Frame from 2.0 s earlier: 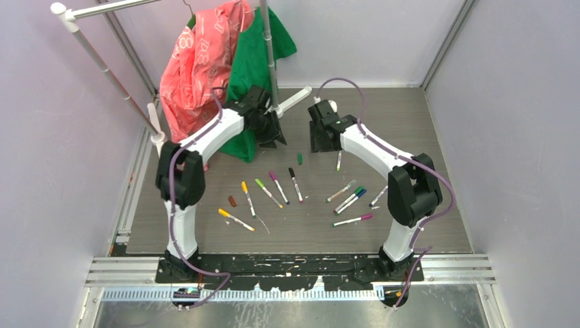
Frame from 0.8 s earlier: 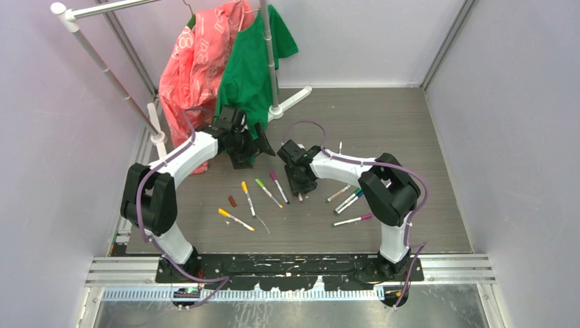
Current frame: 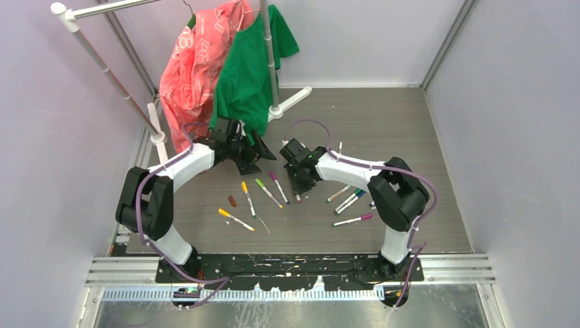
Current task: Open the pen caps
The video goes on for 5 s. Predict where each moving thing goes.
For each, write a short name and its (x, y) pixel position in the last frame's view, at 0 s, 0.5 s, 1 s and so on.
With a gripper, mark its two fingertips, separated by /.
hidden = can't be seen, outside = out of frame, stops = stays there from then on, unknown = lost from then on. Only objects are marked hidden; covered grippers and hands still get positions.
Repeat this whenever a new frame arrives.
white marker with black cap: (295, 185) (284, 178) (280, 176) (281, 175) (286, 170) (295, 164) (301, 161) hidden (340, 159) (343, 160) (345, 160)
black pen cap: hidden hidden (276, 163) hidden hidden hidden hidden hidden hidden hidden (286, 156)
robot's left gripper: (261, 170)/(275, 158) (268, 167)/(282, 157) (278, 167)/(283, 163) (282, 164)/(284, 163) (287, 159)/(289, 158) (290, 155)/(291, 153) (299, 151)/(301, 149) (294, 128)/(295, 126) (290, 150)/(291, 149) (286, 158)/(288, 158) (286, 158)/(289, 157)
robot's right gripper: (296, 193)/(298, 193) (284, 187)/(286, 187) (281, 185)/(282, 185) (280, 184)/(283, 184) (280, 181)/(284, 181) (287, 179)/(289, 178) (303, 172)/(305, 172) (321, 194)/(323, 193) (336, 168)/(338, 168) (347, 163)/(349, 163) (344, 163)/(350, 164)

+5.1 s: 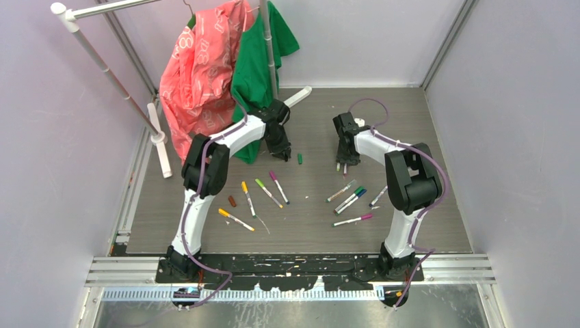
white marker with black cap: (346, 160) (346, 160) (346, 160) (346, 160) (345, 158) (344, 156) (343, 155) (341, 154) (335, 153) stops
white marker with pale grey cap: (341, 190) (341, 190) (341, 190) (341, 190) (341, 190) (341, 190) (340, 190) (339, 189) (318, 183) (300, 182) (296, 182)
uncapped white marker: (340, 156) (340, 156) (340, 156) (340, 156) (339, 156) (338, 155) (337, 154) (335, 152) (331, 149) stops
green T-shirt: (257, 77) (257, 77) (256, 78) (245, 78) stops
robot's left gripper: (285, 158)/(290, 156) (285, 156)/(292, 154) (265, 152)/(287, 141) (265, 173)/(273, 154) (261, 152)/(280, 142) (246, 164)/(270, 160) (241, 162)/(266, 160) (240, 162)/(266, 160) (252, 162)/(278, 158) (273, 173)/(296, 163) (286, 174)/(300, 165)
robot's right gripper: (344, 163)/(350, 164) (344, 159)/(352, 161) (346, 142)/(357, 144) (344, 154)/(356, 156) (338, 173)/(351, 175) (332, 185)/(344, 189) (330, 191)/(340, 195) (335, 195)/(335, 195) (319, 186)/(320, 186) (301, 189)/(303, 189) (295, 188)/(296, 188)

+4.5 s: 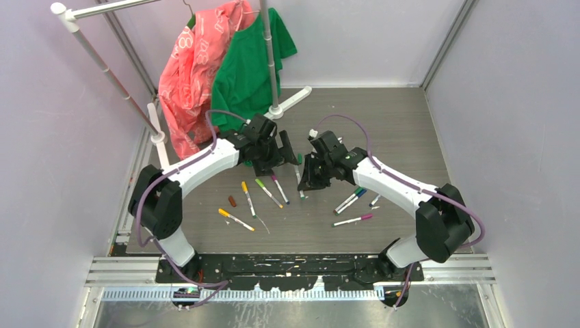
white marker with pale grey cap: (299, 182) (296, 182) (294, 181) (295, 181) (295, 177) (295, 170) (295, 163) (296, 155) (299, 152) (305, 143) (302, 140)
robot's left gripper: (275, 173)/(297, 163) (286, 174)/(300, 165) (291, 170)/(295, 168) (296, 171)/(297, 170) (299, 162)/(300, 160) (295, 157)/(296, 156) (289, 145)/(290, 143) (290, 142)/(291, 141) (298, 135)/(299, 134) (305, 125)/(306, 124) (297, 126)/(298, 124)
robot's right gripper: (300, 189)/(301, 189) (295, 188)/(296, 188) (295, 190)/(296, 190) (297, 191)/(299, 191) (290, 188)/(294, 188) (290, 185)/(293, 185) (291, 171)/(294, 171) (291, 170)/(294, 170) (293, 165)/(295, 165) (296, 155)/(298, 156) (299, 153)/(301, 154)

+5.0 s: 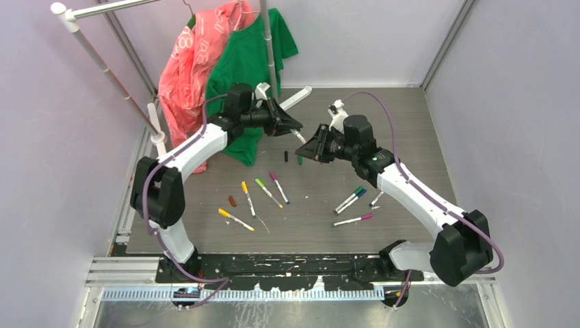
white marker with pale grey cap: (302, 140) (303, 177) hidden (313, 178) (307, 171) (302, 165) (302, 164) (303, 162) (300, 163) (298, 162) hidden
robot's left gripper: (297, 126)/(298, 124) (264, 122)/(265, 121) (249, 110)/(249, 110) (275, 144)/(284, 135) (292, 156)/(303, 147) (299, 163)/(308, 155) (306, 153)/(308, 151) (309, 146)/(311, 145) stops
robot's right gripper: (299, 153)/(301, 154) (298, 183)/(301, 182) (318, 204)/(321, 203) (312, 188)/(315, 187) (305, 179)/(308, 178) (301, 177)/(304, 176) (301, 174)/(304, 174) (302, 170)/(309, 169) (300, 167)/(302, 167) (295, 165)/(299, 165) (293, 162)/(296, 162)

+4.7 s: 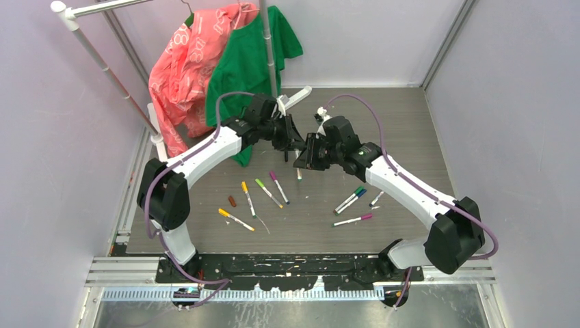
white marker with pale grey cap: (297, 162) hidden hidden hidden (313, 161) (312, 153) (304, 152) (292, 152) (280, 138) (270, 126) (280, 141)
robot's left gripper: (306, 149)/(308, 148) (303, 147)/(305, 146) (305, 142)/(307, 141) (308, 153)/(310, 151) (317, 148)/(318, 146) (313, 135)/(314, 133) (307, 133)/(308, 131) (292, 144)/(294, 142) (283, 137)/(285, 136) (261, 106)/(263, 105) (283, 126)/(285, 125)
robot's right gripper: (295, 165)/(298, 165) (294, 161)/(297, 162) (305, 155)/(308, 155) (307, 165)/(310, 165) (309, 165)/(311, 166) (312, 155)/(313, 156) (313, 155)/(315, 156) (298, 168)/(301, 169) (296, 175)/(299, 175) (329, 198)/(329, 198) (310, 179)/(328, 177)

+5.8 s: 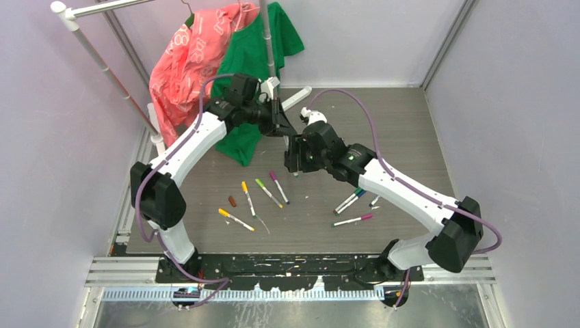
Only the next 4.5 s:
white marker with pale grey cap: (290, 157) (291, 157) (292, 157) (293, 157) (294, 158) hidden hidden (307, 165) (303, 166) (316, 194)
robot's left gripper: (295, 135)/(297, 134) (296, 135)/(298, 135) (289, 143)/(298, 139) (296, 143)/(298, 142) (301, 148)/(303, 147) (297, 139)/(299, 139) (298, 157)/(301, 156) (309, 159)/(310, 158) (300, 151)/(301, 149) (256, 108)/(256, 108)
robot's right gripper: (287, 163)/(302, 161) (286, 161)/(288, 161) (288, 162)/(290, 161) (287, 162)/(290, 162) (292, 167)/(295, 167) (296, 160)/(298, 159) (301, 174)/(304, 174) (303, 182)/(305, 182) (300, 182)/(302, 183) (311, 204)/(314, 205)

